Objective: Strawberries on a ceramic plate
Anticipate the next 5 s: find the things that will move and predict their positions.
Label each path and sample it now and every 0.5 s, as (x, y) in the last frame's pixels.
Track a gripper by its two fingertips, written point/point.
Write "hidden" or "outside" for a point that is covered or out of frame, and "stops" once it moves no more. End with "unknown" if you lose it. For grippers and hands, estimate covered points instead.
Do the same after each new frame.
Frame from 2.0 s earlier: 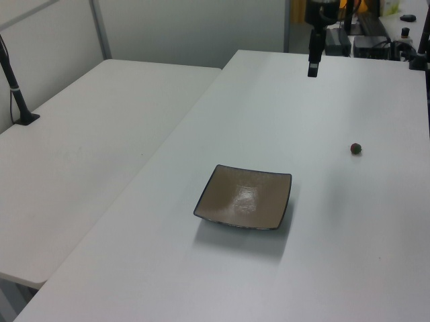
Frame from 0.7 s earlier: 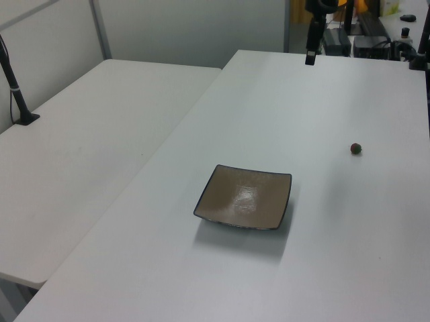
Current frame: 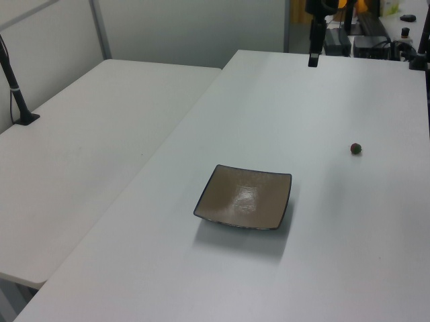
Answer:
small red strawberry: (356, 149) (356, 149) (356, 149) (356, 149) (356, 149) (356, 149) (356, 149) (356, 149) (356, 149) (349, 134) (330, 98)
gripper: (313, 55)/(313, 67) (318, 65)/(329, 77) (323, 83)/(335, 94) (332, 102)/(347, 112) (339, 119)/(353, 129) (346, 126)/(361, 136) (348, 138)/(361, 148) (355, 145)/(359, 148) (355, 145)/(360, 148) (349, 131)/(353, 135) (331, 93)/(335, 96)

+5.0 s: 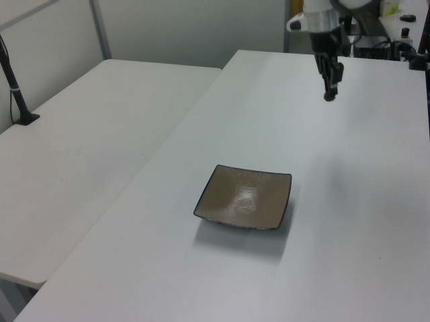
small red strawberry: (329, 96) (307, 101) (272, 134) (245, 175) (239, 191) (235, 198) (245, 199) (252, 198) stops
gripper: (330, 92)/(333, 95) (309, 95)/(312, 99) (272, 127)/(273, 132) (248, 170)/(249, 176) (241, 188)/(242, 193) (244, 189)/(245, 198) (243, 169)/(244, 188) (277, 107)/(277, 123) (317, 62)/(312, 76) (323, 56)/(317, 70) (315, 56)/(311, 67)

